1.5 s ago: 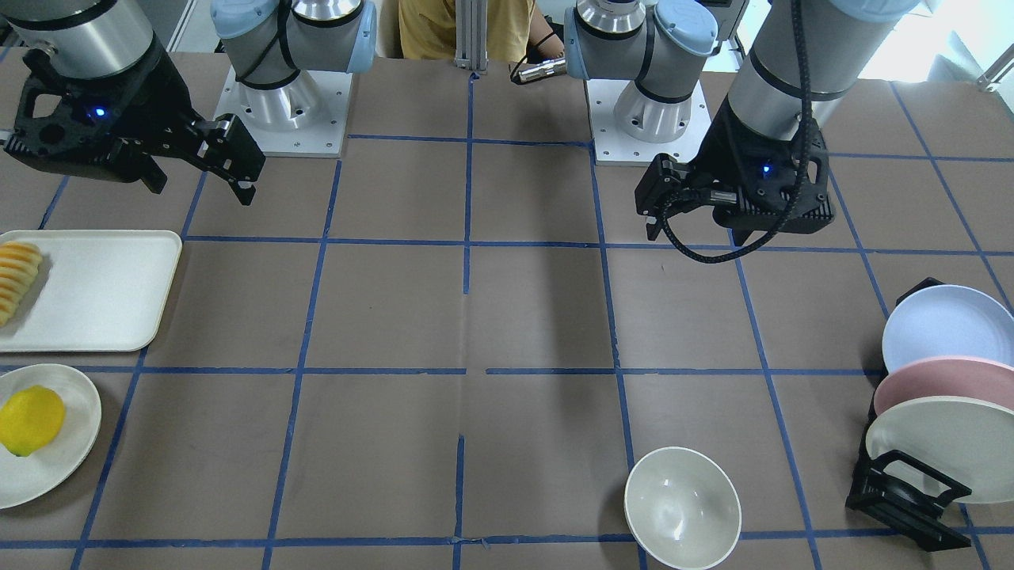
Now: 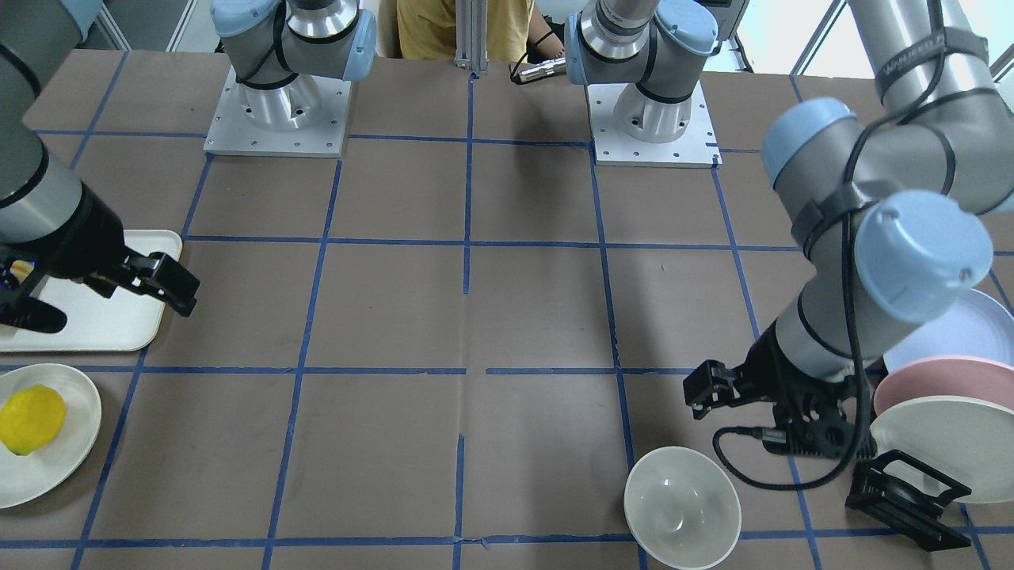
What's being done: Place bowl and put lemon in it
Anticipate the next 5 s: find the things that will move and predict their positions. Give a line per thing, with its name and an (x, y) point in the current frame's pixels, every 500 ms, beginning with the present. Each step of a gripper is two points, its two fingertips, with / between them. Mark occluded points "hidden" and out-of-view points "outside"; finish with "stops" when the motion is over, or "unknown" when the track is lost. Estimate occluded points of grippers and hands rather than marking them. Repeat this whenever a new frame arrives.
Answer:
white bowl: (683, 507) (683, 507) (683, 507) (683, 507) (672, 498) (635, 476) (534, 422) (466, 375) stops
yellow lemon: (30, 420) (30, 420) (30, 420) (30, 420) (30, 420) (26, 414) (13, 395) (28, 376) (139, 363) (250, 358) (343, 363)
robot's left gripper: (771, 415)/(697, 410) (768, 489)/(705, 486) (754, 508)/(696, 508) (735, 505)/(703, 504) (713, 498)/(713, 498) (703, 491)/(703, 491) (584, 447)/(584, 447) (514, 381)/(514, 381) (510, 374)/(510, 374) (534, 376)/(504, 373) (631, 335)/(560, 327)
robot's right gripper: (189, 307)/(117, 290) (118, 360)/(49, 344) (47, 406)/outside (46, 428)/outside (49, 439)/outside (55, 434)/outside (30, 414)/outside (43, 386)/outside (165, 365)/(117, 360) (274, 359)/(227, 353) (366, 361)/(321, 358)

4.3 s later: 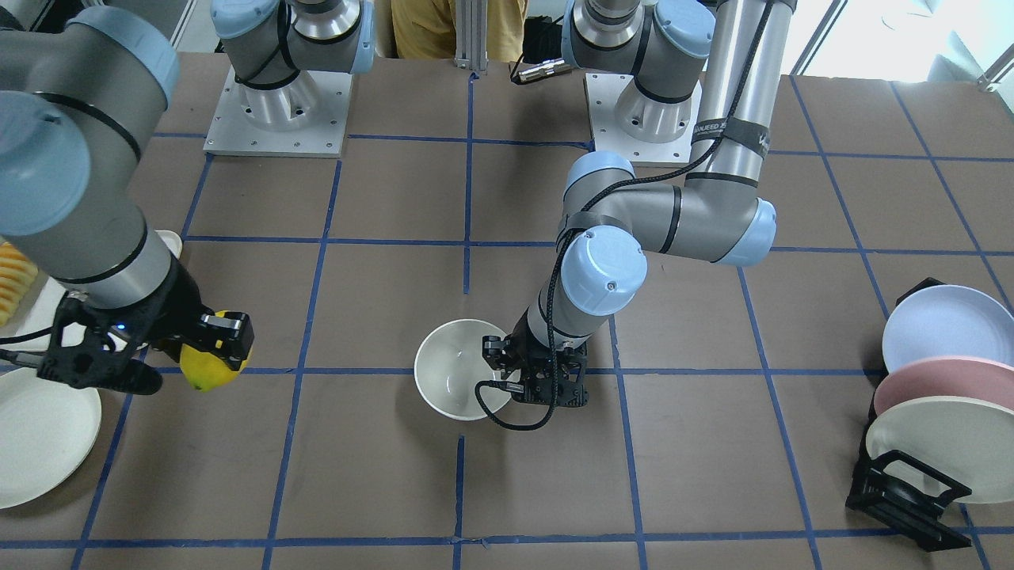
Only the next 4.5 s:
yellow lemon: (211, 356) (304, 361) (397, 367) (467, 372) stops
robot's left gripper: (514, 375)/(509, 375) (586, 361)/(524, 355) (681, 290)/(606, 279) (700, 255)/(625, 247) (709, 256)/(633, 249) stops
robot's right gripper: (235, 361)/(187, 355) (325, 355)/(279, 351) (425, 374)/(382, 371) (485, 385)/(447, 382) (483, 380)/(446, 378) (481, 379)/(445, 376) (483, 364)/(423, 358) (387, 322)/(317, 311) (262, 253)/(188, 234) (255, 233)/(182, 214)

